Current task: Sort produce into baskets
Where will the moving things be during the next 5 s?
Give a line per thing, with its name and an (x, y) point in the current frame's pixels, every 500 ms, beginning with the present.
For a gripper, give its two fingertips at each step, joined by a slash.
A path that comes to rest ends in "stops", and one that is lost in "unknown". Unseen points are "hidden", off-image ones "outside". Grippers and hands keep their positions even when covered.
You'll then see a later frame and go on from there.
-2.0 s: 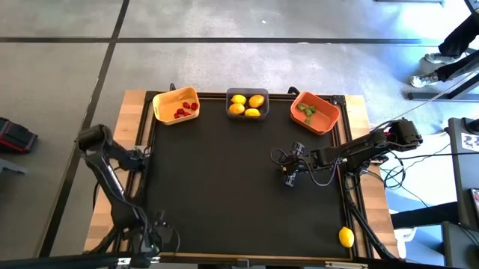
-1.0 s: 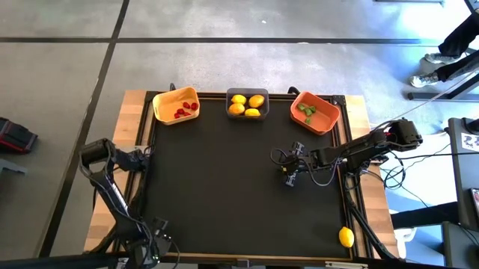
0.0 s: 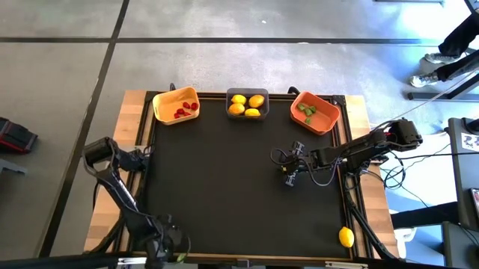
small green sprout: (181, 258) hidden hidden hidden hidden hidden hidden hidden (236, 161) (243, 153) (252, 149)
left gripper: (174, 250)/(163, 258) (183, 251)/(172, 259) (186, 252)/(176, 260) (187, 253)/(177, 261) (185, 255)/(180, 260) (186, 254)/(180, 259) (190, 247)/(185, 252) (206, 213)/(202, 219) (227, 175)/(225, 181) (245, 151)/(244, 156) (253, 147)/(252, 152)
right gripper: (278, 170)/(282, 161) (278, 170)/(282, 161) (278, 170)/(281, 161) (278, 170)/(281, 161) (278, 170)/(281, 161) (278, 170)/(281, 161) (278, 170)/(281, 161) (272, 171)/(275, 161) (259, 169)/(261, 158) (248, 164)/(252, 152) (245, 159)/(252, 149)

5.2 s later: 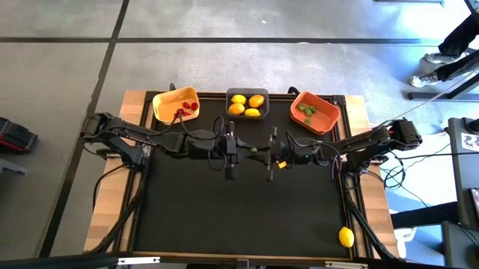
small green sprout: (254, 150) (254, 150) hidden (174, 155) (174, 154) (174, 154) hidden hidden hidden hidden hidden
left gripper: (255, 148)/(254, 153) (255, 146)/(254, 154) (249, 141)/(239, 153) (226, 146)/(220, 156) (191, 148)/(188, 158) (179, 148)/(176, 159) (176, 149)/(173, 159) (175, 151)/(173, 157) (180, 149)/(178, 155) (204, 142)/(202, 147) (227, 136)/(226, 142)
right gripper: (245, 157)/(253, 149) (248, 156)/(253, 152) (249, 153)/(251, 149) (254, 152)/(255, 147) (255, 154)/(257, 152) (254, 156)/(256, 154) (254, 156)/(256, 154) (254, 156)/(256, 154) (255, 156)/(257, 152) (257, 152)/(263, 142) (256, 148)/(266, 133)

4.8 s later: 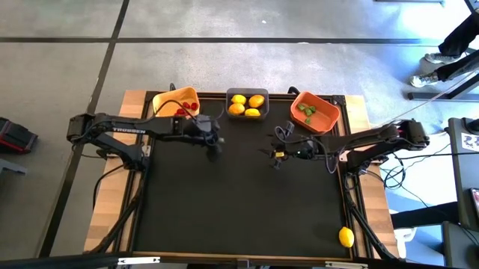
small green sprout: hidden (237, 137) (245, 138) (251, 134) (251, 134) (251, 134) (251, 134) (253, 133) (271, 118) hidden hidden
left gripper: (219, 137)/(217, 143) (240, 134)/(239, 140) (249, 135)/(247, 141) (253, 132)/(252, 138) (253, 132)/(252, 138) (253, 132)/(252, 138) (253, 131)/(252, 139) (249, 127)/(247, 140) (234, 126)/(237, 137) (227, 126)/(232, 136) (226, 126)/(231, 137)
right gripper: (258, 149)/(266, 135) (254, 146)/(264, 130) (249, 148)/(253, 129) (249, 149)/(252, 131) (246, 145)/(249, 131) (244, 142)/(247, 131) (245, 138)/(247, 131) (248, 136)/(250, 130) (269, 121)/(271, 116) (288, 112)/(291, 107) (295, 112)/(298, 107)

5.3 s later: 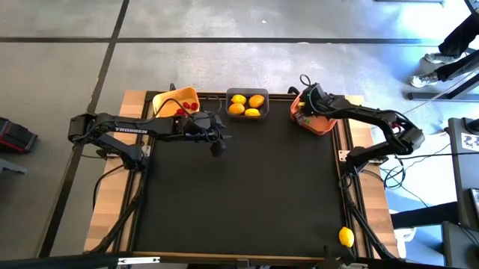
yellow lemon: (346, 237) (346, 237) (346, 237) (346, 237) (346, 237) (346, 237) (346, 237) (346, 237) (346, 238) (344, 241) (332, 231)
left gripper: (226, 126)/(231, 137) (226, 126)/(231, 137) (226, 127)/(231, 137) (227, 130)/(232, 140) (227, 131)/(232, 141) (227, 133)/(232, 143) (227, 135)/(232, 146) (228, 136)/(232, 146) stops
right gripper: (295, 114)/(299, 108) (293, 116)/(299, 106) (293, 117)/(299, 106) (293, 144)/(298, 133) (298, 171)/(301, 160) (309, 197)/(306, 184) (320, 223)/(311, 209) (338, 240)/(323, 228) (347, 244)/(334, 234) (349, 245)/(337, 236) (337, 237)/(327, 227)

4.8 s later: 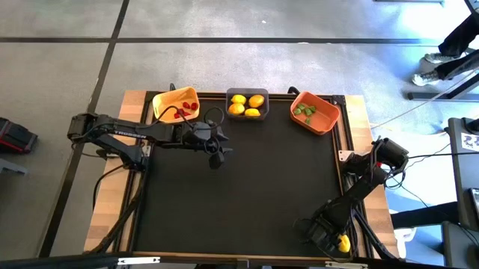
yellow lemon: (343, 243) (317, 214) hidden hidden (264, 110) stops
left gripper: (229, 139)/(233, 149) (229, 139)/(233, 149) (229, 139)/(233, 149) (229, 139)/(233, 149) (229, 138)/(234, 149) (231, 137)/(234, 149) (231, 137)/(235, 149) (234, 138)/(235, 148) (226, 141)/(227, 146) (212, 144)/(212, 146) (203, 146)/(203, 149)
right gripper: (348, 247)/(337, 238) (321, 220)/(311, 209) (294, 172)/(295, 158) (275, 141)/(278, 128) (260, 116)/(265, 103) (258, 113)/(264, 101) (258, 114)/(265, 100) (263, 120)/(268, 107) (273, 134)/(275, 125) (281, 139)/(282, 133) (289, 141)/(290, 137)

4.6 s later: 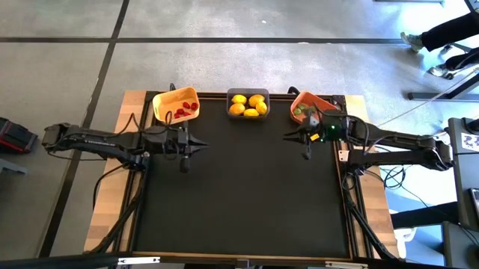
left gripper: (209, 144)/(209, 146) (202, 146)/(202, 149) (195, 149)/(195, 152) (194, 151)/(194, 153) (192, 152)/(192, 154) stops
right gripper: (283, 139)/(284, 134) (291, 142)/(292, 138) (299, 145)/(300, 141) stops

